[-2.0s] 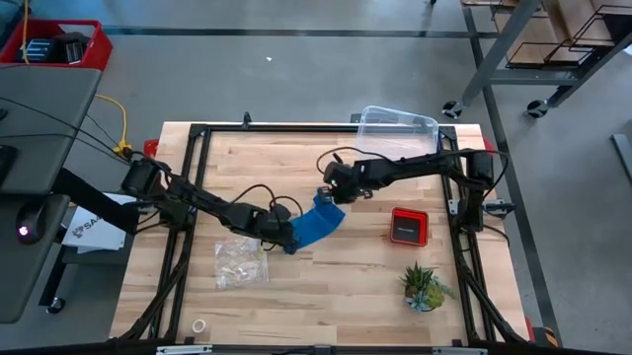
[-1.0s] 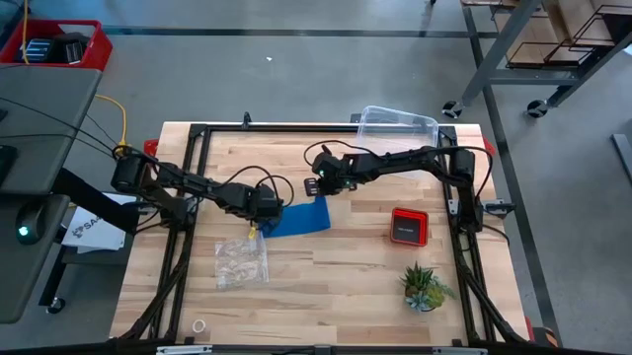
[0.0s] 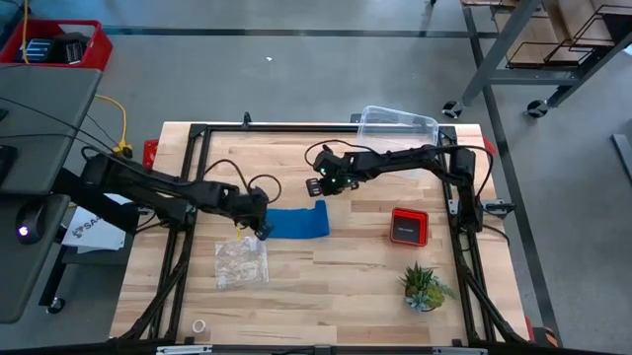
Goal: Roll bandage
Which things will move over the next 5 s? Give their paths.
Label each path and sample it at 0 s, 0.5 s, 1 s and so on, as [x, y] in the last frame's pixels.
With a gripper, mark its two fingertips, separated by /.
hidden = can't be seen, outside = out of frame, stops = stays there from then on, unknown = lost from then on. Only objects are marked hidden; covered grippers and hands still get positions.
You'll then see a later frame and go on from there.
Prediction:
blue bandage: [294, 222] [294, 224] [294, 226] [290, 227] [285, 227] [278, 227] [272, 227] [270, 227] stops
robot's left gripper: [265, 222]/[265, 222] [267, 224]/[267, 224] [262, 226]/[262, 226] [257, 226]/[257, 226] [258, 225]/[258, 225] [255, 223]/[255, 223] [253, 222]/[253, 222] [246, 220]/[246, 220] [244, 214]/[245, 215] [259, 212]/[263, 215] [281, 220]/[282, 221]
robot's right gripper: [321, 192]/[321, 192] [317, 196]/[317, 196] [317, 205]/[317, 205] [319, 200]/[319, 200] [329, 212]/[329, 212] [320, 212]/[320, 212] [302, 213]/[302, 213] [293, 212]/[293, 212] [298, 214]/[298, 214] [307, 217]/[307, 217] [335, 201]/[335, 201]

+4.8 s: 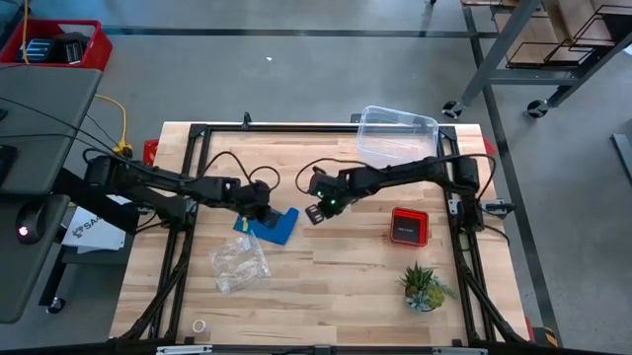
blue bandage: [267, 226] [267, 225] [267, 225] [278, 222] [290, 220] [293, 220] [296, 219] [297, 219] [293, 219] [289, 219] [286, 219]
robot's left gripper: [272, 217]/[272, 217] [284, 212]/[287, 215] [280, 218]/[290, 224] [287, 227]/[296, 230] [307, 217]/[312, 217] [312, 214]/[321, 215] [290, 201]/[299, 206] [280, 211]/[281, 212] [273, 220]/[273, 220] [261, 218]/[261, 218] [262, 214]/[262, 214]
robot's right gripper: [322, 213]/[322, 213] [353, 190]/[353, 190] [377, 196]/[377, 196] [378, 198]/[378, 198] [387, 196]/[387, 196] [388, 196]/[388, 196] [385, 197]/[385, 197] [368, 205]/[368, 205] [342, 214]/[342, 214] [343, 236]/[343, 236] [320, 222]/[320, 222]

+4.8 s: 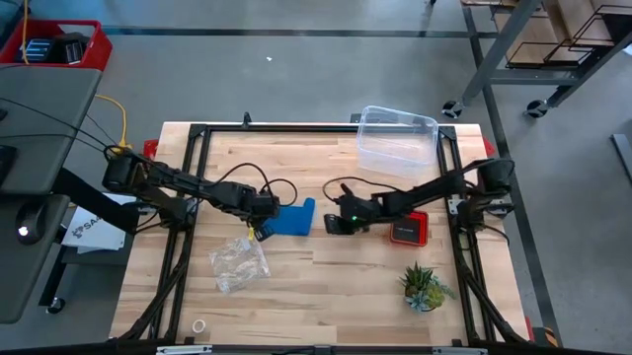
blue bandage: [286, 219] [285, 219] [283, 220] [274, 219] [270, 219] [272, 218] [274, 218] [275, 219] [276, 220] [276, 221] [282, 223]
robot's left gripper: [262, 217]/[262, 217] [262, 210]/[262, 210] [255, 219]/[255, 219] [253, 219]/[253, 219] [248, 211]/[248, 211] [268, 211]/[268, 211] [282, 213]/[282, 213] [278, 220]/[278, 220] [293, 219]/[293, 219] [280, 212]/[280, 212] [283, 215]/[283, 215]
robot's right gripper: [327, 231]/[327, 231] [315, 215]/[315, 215] [315, 210]/[315, 210] [300, 214]/[300, 214] [287, 200]/[287, 200] [312, 191]/[312, 191] [381, 167]/[381, 167] [423, 155]/[423, 155] [432, 153]/[432, 153] stops

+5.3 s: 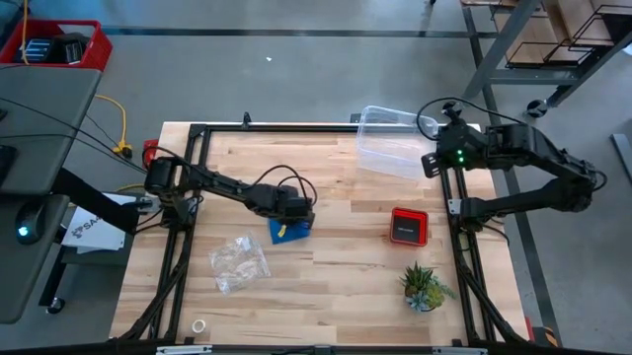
robot's left gripper: [293, 218]/[293, 218] [302, 207]/[302, 207] [278, 228]/[278, 228] [279, 237]/[279, 237] [280, 232]/[280, 232] [284, 236]/[284, 236] [279, 223]/[279, 223] [271, 211]/[271, 211] [273, 210]/[273, 210] [261, 214]/[261, 214] [261, 213]/[261, 213]
robot's right gripper: [433, 154]/[433, 154] [411, 173]/[411, 173] [345, 198]/[345, 198] [322, 210]/[322, 210] [328, 202]/[328, 202] [330, 200]/[330, 200] [334, 198]/[334, 198] [322, 204]/[322, 204] [316, 216]/[316, 216] [314, 216]/[314, 216] [301, 212]/[301, 212]

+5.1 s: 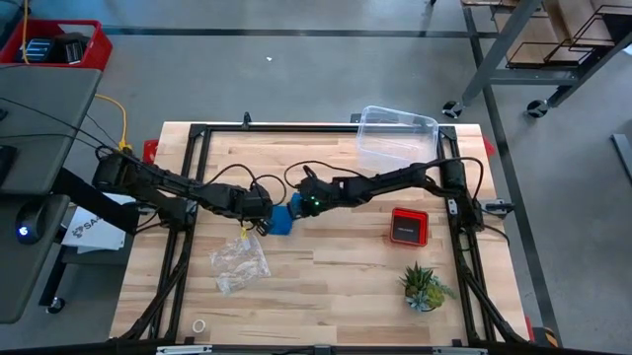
blue bandage: [282, 218] [280, 217] [280, 215] [280, 215] [280, 215] [280, 215] [285, 214] [292, 216] [299, 219] [303, 221] [298, 214]
robot's left gripper: [261, 211]/[261, 211] [258, 198]/[258, 198] [269, 197]/[272, 198] [285, 198]/[295, 206] [251, 203]/[263, 210] [254, 218]/[254, 218] [275, 208]/[275, 208] [303, 203]/[303, 203] [304, 206]/[304, 206] [307, 222]/[307, 222] [314, 224]/[314, 224]
robot's right gripper: [295, 211]/[295, 211] [289, 198]/[289, 198] [298, 191]/[298, 191] [349, 164]/[349, 164] [346, 181]/[346, 181] [306, 203]/[306, 203] [328, 193]/[328, 193] [353, 186]/[353, 186] [365, 192]/[365, 192] stops

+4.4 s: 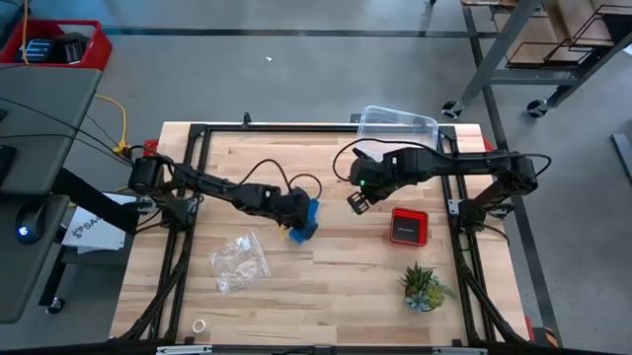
blue bandage: [304, 222] [299, 215] [294, 209] [288, 201] [277, 194] [276, 194] [276, 194] [277, 195] [274, 194] [254, 185] [234, 176]
robot's left gripper: [307, 221]/[307, 221] [315, 225]/[315, 225] [305, 214]/[305, 214] [297, 199]/[297, 199] [275, 177]/[275, 177] [275, 173]/[279, 177] [271, 188]/[281, 200] [271, 184]/[283, 194] [273, 191]/[284, 201] [273, 184]/[274, 186] [238, 175]/[239, 176]
robot's right gripper: [366, 195]/[366, 195] [363, 195]/[363, 195] [363, 195]/[363, 195] [362, 195]/[362, 195] [361, 195]/[361, 195] [361, 197]/[361, 197] [363, 196]/[363, 196] [363, 194]/[363, 194] [361, 191]/[361, 191] [354, 192]/[354, 192] [289, 230]/[290, 229]

